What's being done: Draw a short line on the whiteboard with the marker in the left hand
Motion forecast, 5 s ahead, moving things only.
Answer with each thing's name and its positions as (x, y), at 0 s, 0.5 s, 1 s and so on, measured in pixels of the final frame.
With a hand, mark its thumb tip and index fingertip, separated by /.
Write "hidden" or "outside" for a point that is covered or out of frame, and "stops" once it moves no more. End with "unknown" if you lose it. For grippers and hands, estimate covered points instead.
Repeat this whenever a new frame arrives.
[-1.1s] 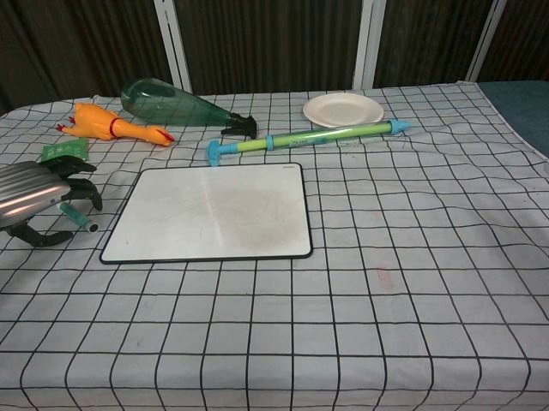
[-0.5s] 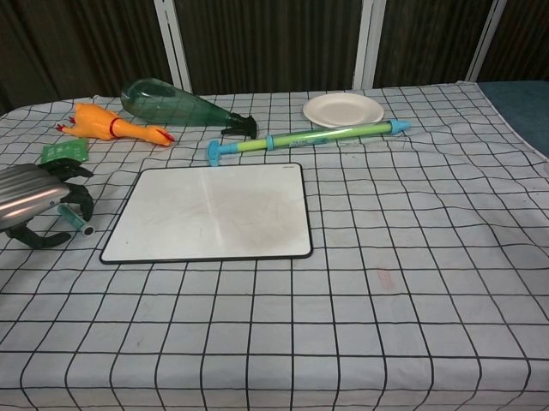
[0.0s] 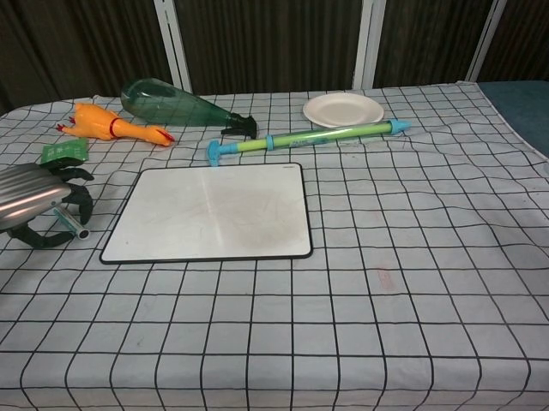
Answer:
teal whiteboard marker: (67, 218) (62, 222) (62, 222) (82, 201) (126, 168) (178, 146) (216, 159) (225, 174) (220, 184) (218, 188) (202, 189)
left robot hand: (74, 235)/(83, 223) (76, 234)/(82, 224) (79, 231)/(84, 220) (97, 206)/(97, 194) (137, 169)/(134, 156) (187, 142)/(181, 130) (226, 153)/(218, 146) (235, 166)/(226, 161) (232, 176)/(223, 171) (229, 181)/(220, 176) (215, 182)/(208, 176)

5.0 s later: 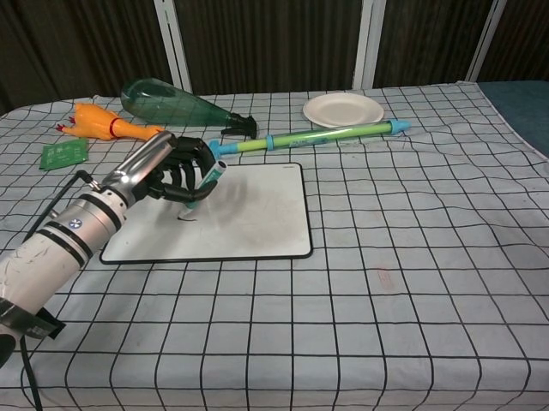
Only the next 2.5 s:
teal whiteboard marker: (202, 189) (188, 187) (169, 168) (124, 140) (54, 179) (51, 195)
left robot hand: (215, 182)/(208, 176) (202, 180)/(194, 175) (182, 164)/(174, 157) (137, 142)/(131, 131) (72, 184)/(75, 167) (67, 203)/(82, 176)

